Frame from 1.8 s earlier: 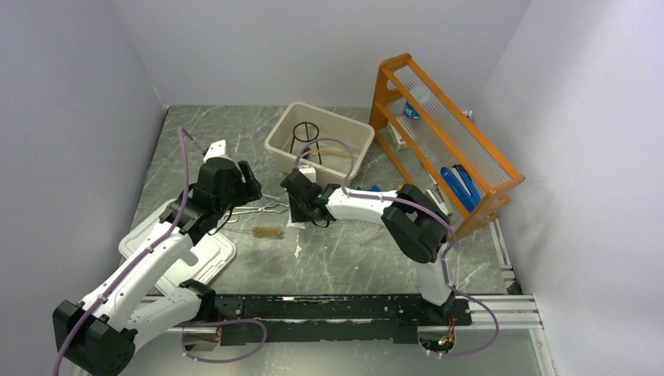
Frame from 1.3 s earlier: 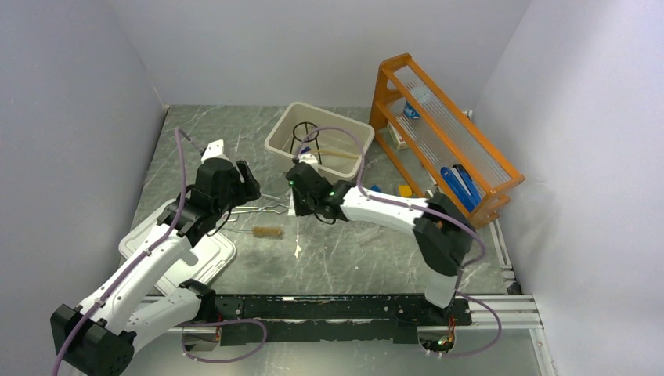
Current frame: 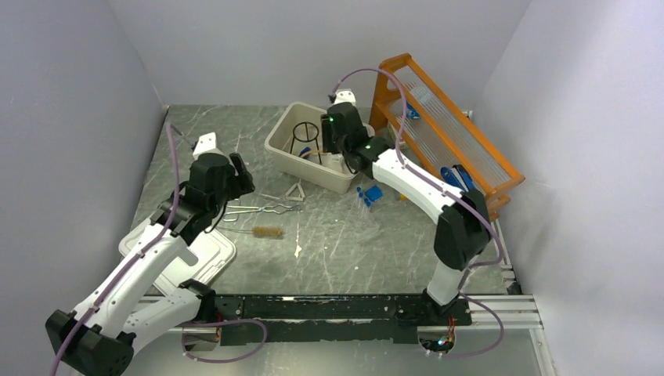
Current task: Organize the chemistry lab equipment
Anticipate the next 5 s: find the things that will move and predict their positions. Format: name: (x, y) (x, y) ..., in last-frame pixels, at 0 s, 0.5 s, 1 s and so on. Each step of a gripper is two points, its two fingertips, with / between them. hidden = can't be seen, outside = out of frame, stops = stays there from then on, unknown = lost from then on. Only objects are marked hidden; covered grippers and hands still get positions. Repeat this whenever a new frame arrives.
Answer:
metal crucible tongs: (252, 210) (252, 210) (252, 210) (252, 209) (251, 207) (250, 209) (252, 208) (254, 204) (253, 203) (247, 199) (246, 191)
robot's left gripper: (227, 182)/(250, 176) (197, 166)/(221, 156) (199, 168)/(224, 158) (200, 168)/(226, 159) (201, 170)/(227, 160) (212, 190)/(239, 178) (208, 209)/(234, 191) (227, 211)/(251, 194) (233, 199)/(245, 189) (236, 178)/(236, 178) (249, 178)/(250, 178)
robot's right gripper: (325, 140)/(336, 138) (274, 203)/(283, 195) (284, 214)/(295, 200) (288, 219)/(296, 208) (292, 221)/(295, 216) (292, 220)/(292, 220) (296, 221)/(296, 221) (290, 215)/(290, 215) (282, 216)/(282, 216) (275, 219)/(278, 214) (255, 196)/(270, 181)

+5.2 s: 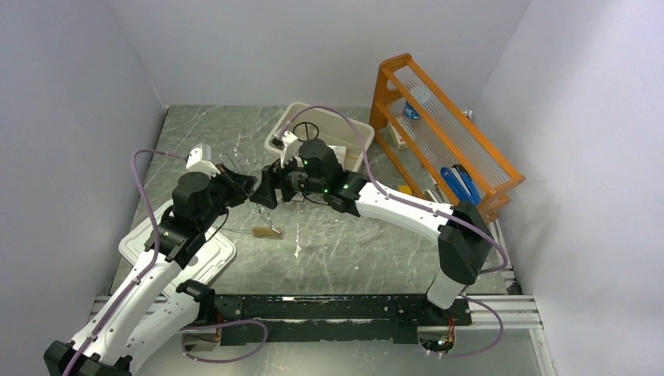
metal crucible tongs: (248, 186) (250, 186) (266, 171) (296, 139) (308, 129) (310, 141) (311, 154) (312, 159) (314, 162) hidden (314, 163)
robot's left gripper: (253, 177)/(254, 177) (255, 177)/(255, 177) (241, 166)/(260, 157) (236, 155)/(257, 151) (242, 158)/(263, 155) (244, 161)/(266, 158) (245, 163)/(266, 160) (242, 165)/(265, 162) (223, 166)/(248, 160) (163, 146)/(193, 132) (167, 149)/(197, 136)
robot's right gripper: (251, 197)/(265, 185) (252, 194)/(253, 193) (259, 189)/(259, 189) (300, 134)/(301, 133) (313, 144)/(313, 144) (316, 161)/(316, 160) (315, 170)/(316, 169) (313, 171)/(316, 166) (307, 146)/(317, 135) (263, 196)/(272, 183) (266, 201)/(274, 189)

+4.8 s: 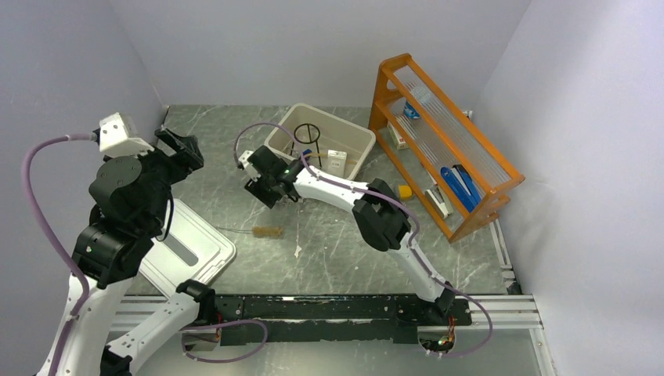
robot's left gripper: (163, 148)/(194, 135) (170, 151)/(201, 139) (174, 153)/(205, 141) (169, 148)/(202, 138) (179, 150)/(211, 142) (193, 149)/(225, 145) (200, 156)/(231, 152) (210, 173)/(239, 170) (211, 184)/(235, 178) (222, 175)/(237, 170) (223, 175)/(230, 173)
robot's right gripper: (267, 201)/(276, 189) (268, 205)/(271, 200) (269, 204)/(269, 204) (276, 175)/(276, 175) (313, 141)/(313, 141) (325, 165)/(325, 165) (324, 176)/(324, 176) (321, 181)/(324, 176) (321, 167)/(329, 158) (324, 161)/(335, 155) (324, 160)/(334, 154)

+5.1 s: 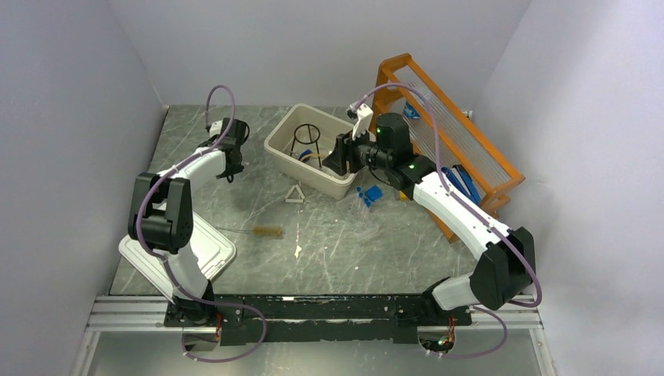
small clear glass dish: (232, 180) (238, 178) (266, 172) (318, 159) (347, 154) (345, 158) (343, 163) stops
robot's left gripper: (222, 174)/(230, 172) (225, 167)/(225, 167) (258, 147)/(259, 147) (319, 141)/(319, 141) (352, 145)/(352, 145) (351, 149)/(359, 152) (339, 131)/(353, 133) (267, 135)/(293, 135) (195, 117)/(230, 112) (174, 121)/(211, 114) (175, 123)/(211, 116)
robot's right gripper: (324, 161)/(334, 155) (324, 163)/(334, 157) (341, 153)/(353, 148) (362, 143)/(377, 143) (369, 145)/(384, 147) (367, 147)/(382, 150) (365, 148)/(380, 150) (315, 165)/(330, 161) (269, 216)/(281, 202) (245, 238)/(251, 226) (247, 232)/(247, 231)

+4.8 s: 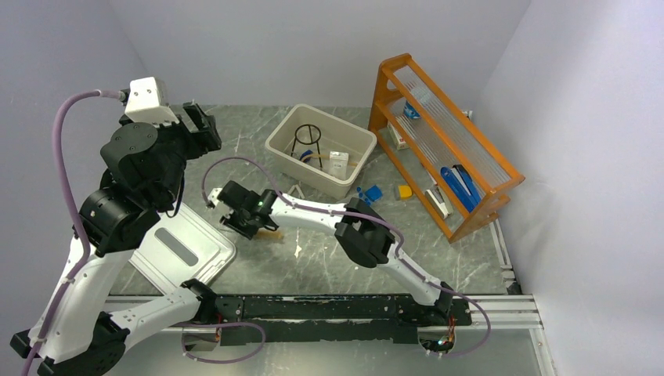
brown test tube brush: (259, 234) (262, 235) (293, 184) (310, 160) hidden hidden (316, 165) stops
robot's left gripper: (175, 122)/(211, 115) (175, 123)/(211, 117) (177, 127)/(212, 122) (194, 130)/(228, 127) (222, 150)/(255, 149) (231, 161)/(262, 160) (203, 158)/(236, 152) (190, 157)/(224, 147) stops
robot's right gripper: (244, 234)/(247, 228) (250, 231)/(250, 231) (260, 164)/(260, 164) (303, 142)/(303, 142) (308, 164)/(308, 164) (305, 160)/(311, 154) (278, 176)/(287, 165) (288, 199)/(292, 193) (291, 206)/(294, 200) (291, 211)/(292, 210) (290, 204)/(295, 192)

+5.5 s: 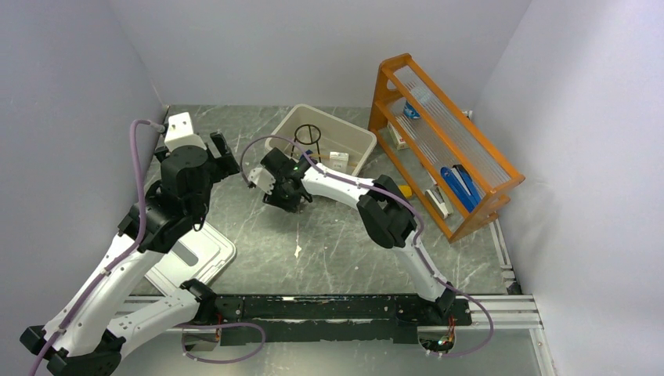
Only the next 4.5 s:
white clay triangle: (298, 201) (297, 205) hidden hidden hidden (338, 170) hidden (336, 167) stops
robot's left gripper: (195, 157)/(228, 147) (195, 157)/(228, 147) (195, 157)/(227, 147) (188, 155)/(221, 145) (198, 161)/(231, 154) (209, 171)/(241, 166) (206, 161)/(238, 156) (158, 136)/(194, 126) (158, 139)/(194, 129) (163, 140)/(199, 130)
robot's right gripper: (288, 211)/(291, 201) (289, 214)/(291, 207) (289, 212)/(289, 212) (274, 161)/(274, 161) (326, 134)/(326, 134) (335, 158)/(335, 158) (326, 151)/(338, 147) (251, 183)/(271, 170) (223, 242)/(234, 230) (226, 247)/(232, 240)

